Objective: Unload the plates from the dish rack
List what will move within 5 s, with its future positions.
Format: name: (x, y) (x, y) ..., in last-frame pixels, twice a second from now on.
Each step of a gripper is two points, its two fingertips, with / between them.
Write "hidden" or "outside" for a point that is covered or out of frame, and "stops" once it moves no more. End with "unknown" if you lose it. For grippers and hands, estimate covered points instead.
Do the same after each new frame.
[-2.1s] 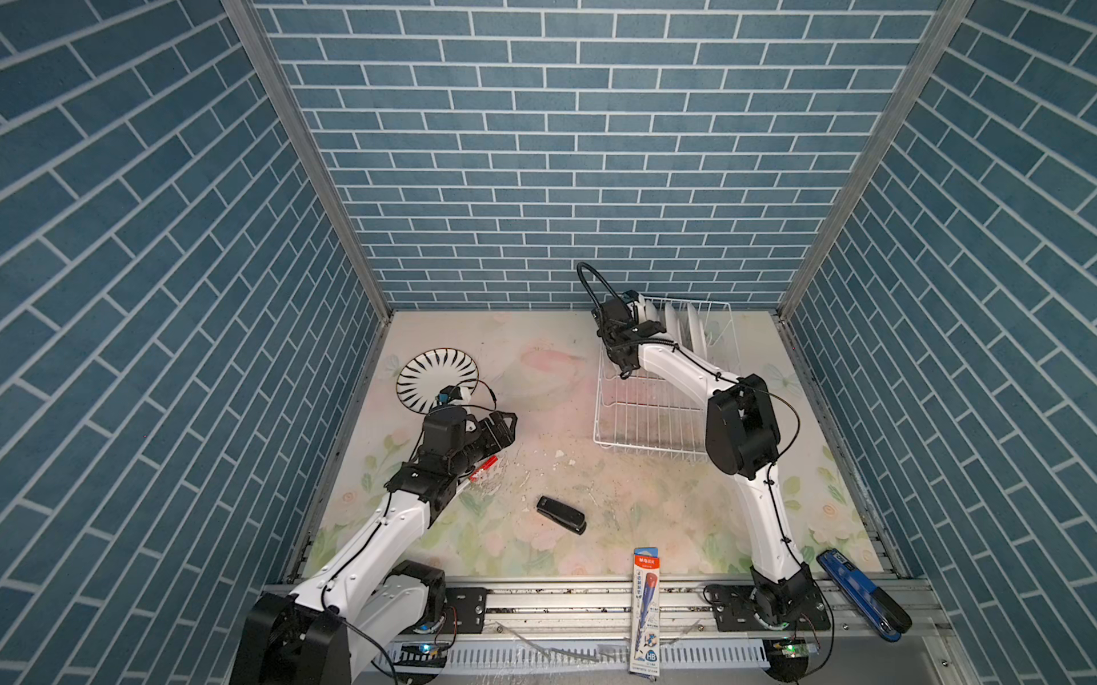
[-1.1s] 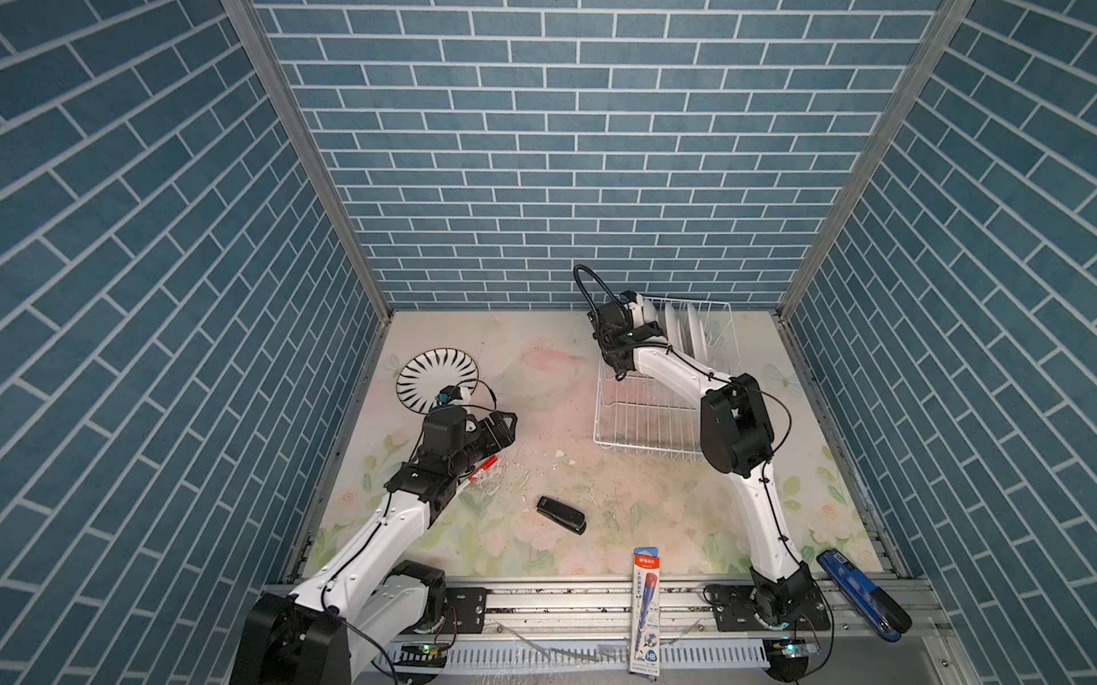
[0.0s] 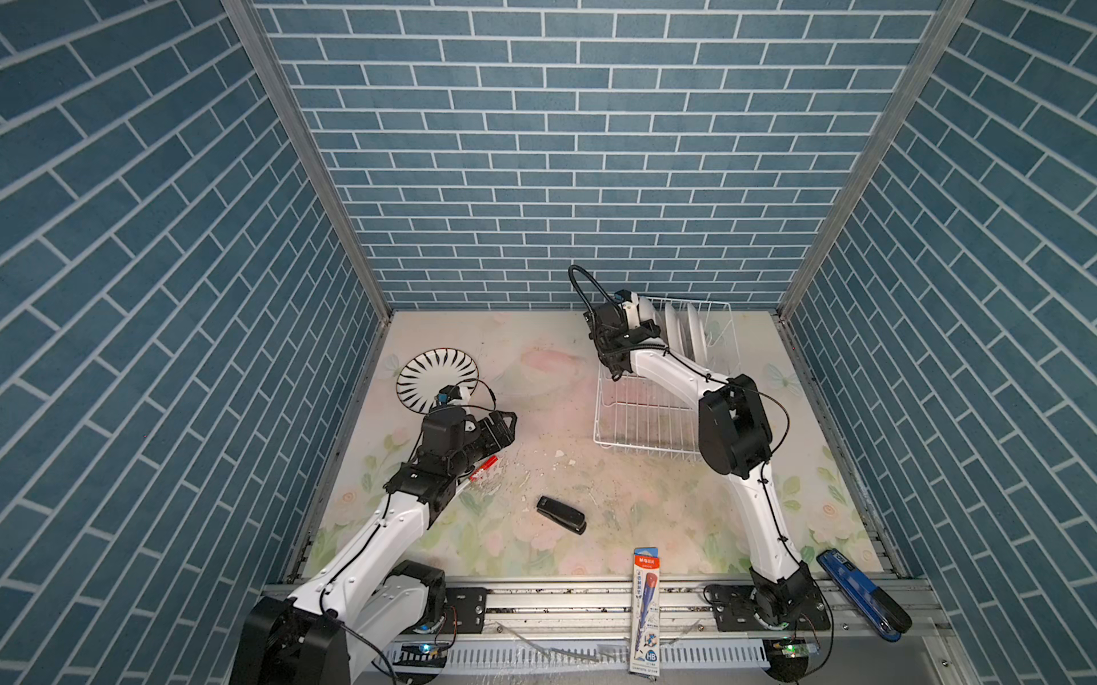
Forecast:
white plate with orange sunburst: (646, 336) (646, 336) (646, 336) (646, 334) (646, 330) (646, 327) (646, 326) (645, 324) (644, 322) (642, 318) (640, 313)
robot's right gripper: (654, 329)/(657, 328) (654, 330)/(657, 329) (653, 330)/(656, 329) (653, 330)/(656, 329) (653, 324)/(656, 323) (651, 323)/(653, 322) (650, 318)/(653, 317) (647, 317)/(650, 315) (644, 316)/(647, 315) (641, 311)/(644, 310) (637, 310)/(640, 308)

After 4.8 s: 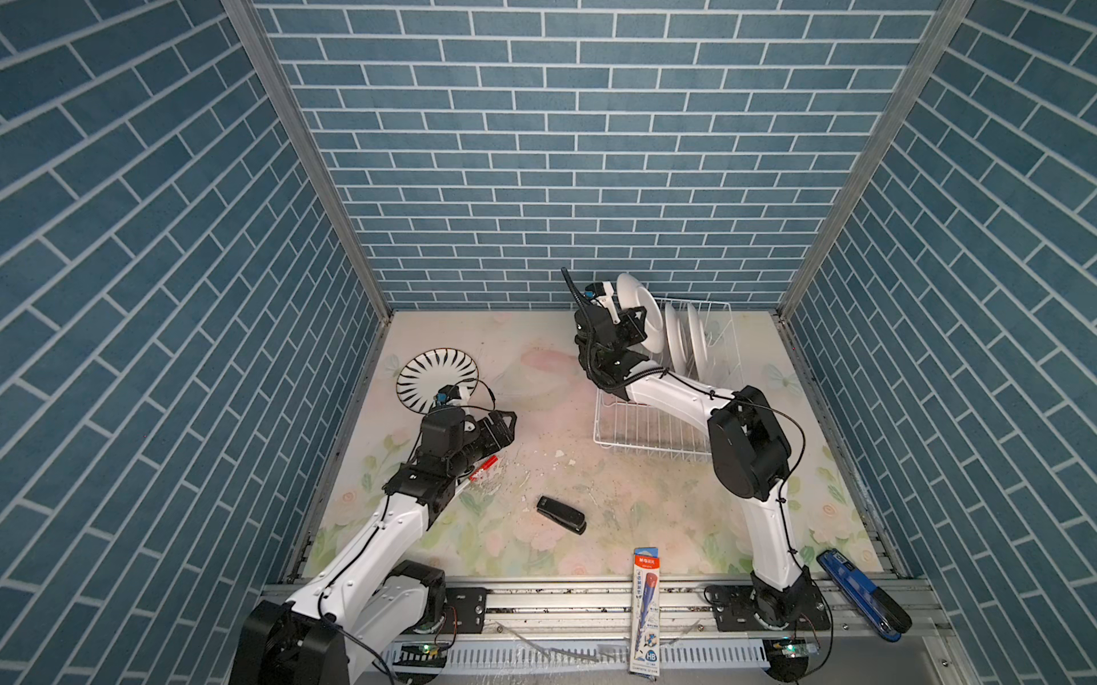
white plate with orange sunburst: (641, 315) (638, 309) (637, 303) (636, 307) (632, 317) (626, 323) (619, 335) (603, 346) (585, 357) (577, 358) (572, 362)
robot's left gripper: (489, 429)/(515, 416) (489, 429)/(515, 416) (489, 429)/(515, 416) (488, 428)/(515, 415) (489, 427)/(514, 413) (491, 424)/(517, 411) (501, 419)/(524, 404) (509, 410)/(530, 397) (513, 409)/(533, 395) (517, 407)/(535, 393) (522, 402)/(536, 389)
robot's right gripper: (639, 310)/(642, 308) (635, 306)/(638, 305) (639, 300)/(642, 299) (643, 302)/(648, 302) (639, 315)/(644, 315) (641, 322)/(646, 322) (640, 336)/(644, 336) (627, 346)/(631, 347) (607, 360)/(610, 361) (600, 360)/(602, 362) (596, 368)/(598, 370)

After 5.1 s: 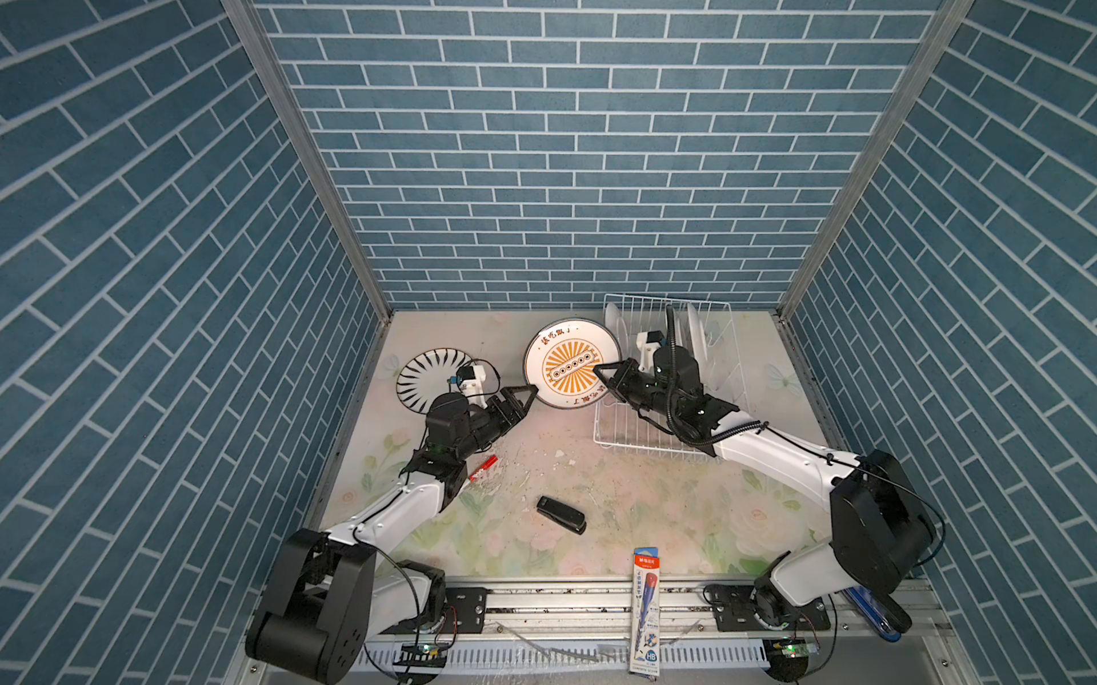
white plate with orange sunburst: (571, 363) (563, 368) (559, 372) (557, 372) (557, 372) (556, 376) (548, 372) (536, 367) (533, 377) stops
robot's left gripper: (523, 402)/(537, 389) (528, 396)/(535, 389) (530, 393)/(533, 389) (529, 392)/(531, 390) (530, 391)/(530, 389) (529, 396)/(530, 395) (519, 385)/(520, 384) (508, 386)/(509, 385) stops
robot's right gripper: (594, 369)/(596, 371) (585, 377)/(587, 380) (581, 377)/(583, 379) (579, 377)/(581, 379) (577, 376)/(582, 381) (570, 367)/(588, 389) (584, 351)/(604, 373) (603, 349)/(628, 371) (614, 348)/(641, 370) stops

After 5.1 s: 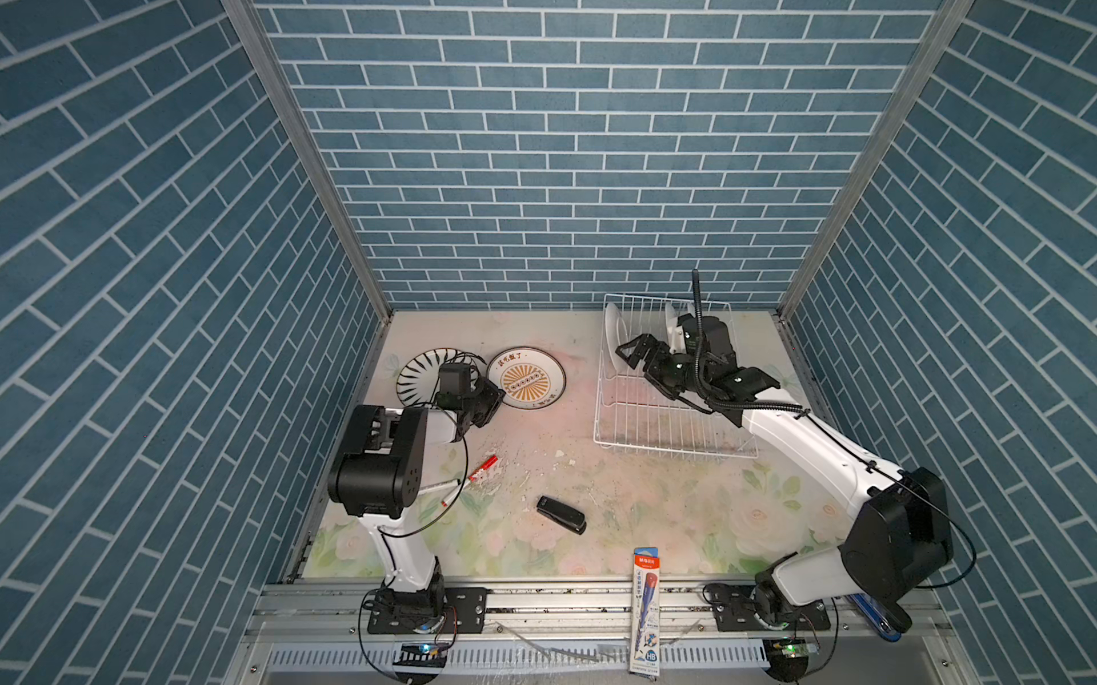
robot's left gripper: (503, 393)/(504, 392) (505, 393)/(506, 390) (502, 397)/(508, 386) (500, 400)/(511, 380) (497, 398)/(509, 377) (493, 399)/(505, 378) (506, 402)/(522, 386) (513, 408)/(533, 394) stops
robot's right gripper: (618, 350)/(645, 373) (618, 352)/(644, 375) (617, 353)/(644, 376) (619, 351)/(645, 375) (623, 347)/(649, 371) (642, 354)/(675, 375) (676, 370)/(719, 381) (683, 359)/(718, 359) (684, 349)/(718, 342) stops

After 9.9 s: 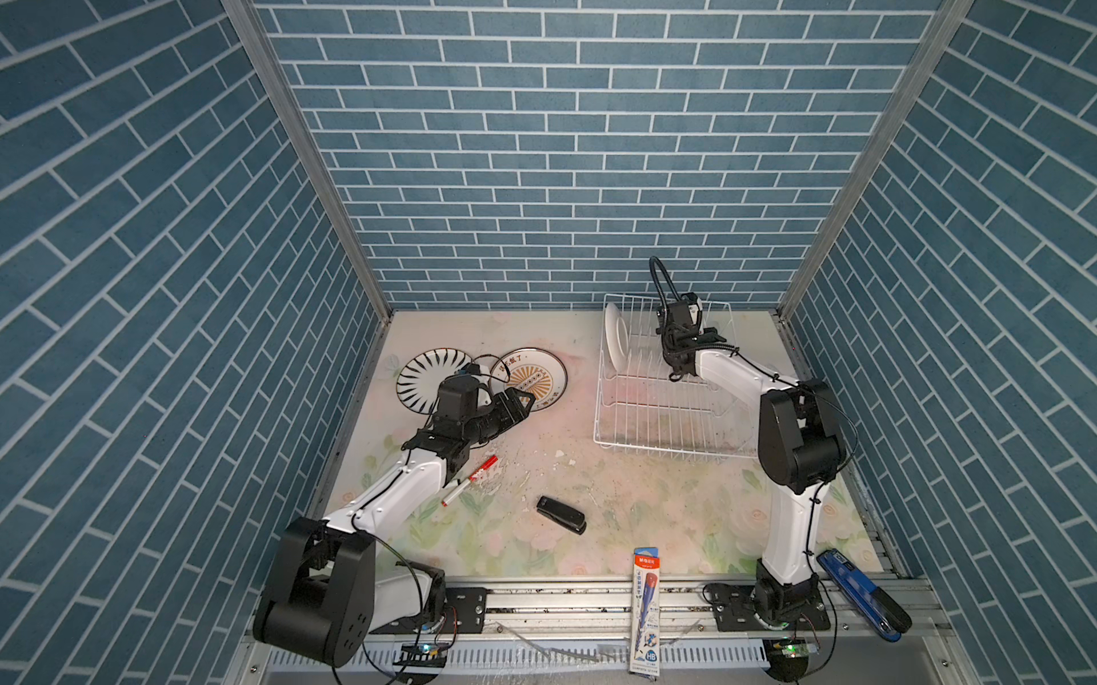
white plate with green and red rim: (698, 337) (700, 333) (702, 328) (706, 321) (710, 315) (710, 299) (698, 294) (674, 307) (660, 313) (643, 319) (617, 332)
robot's right gripper: (705, 339)/(708, 339) (707, 334)/(711, 333) (708, 331)/(712, 330) (711, 324)/(715, 324) (714, 319)/(718, 318) (722, 305)/(727, 305) (715, 303)/(720, 303) (692, 315)/(696, 316) (677, 324)/(681, 325) (662, 328)/(665, 330) (634, 343)/(637, 345)

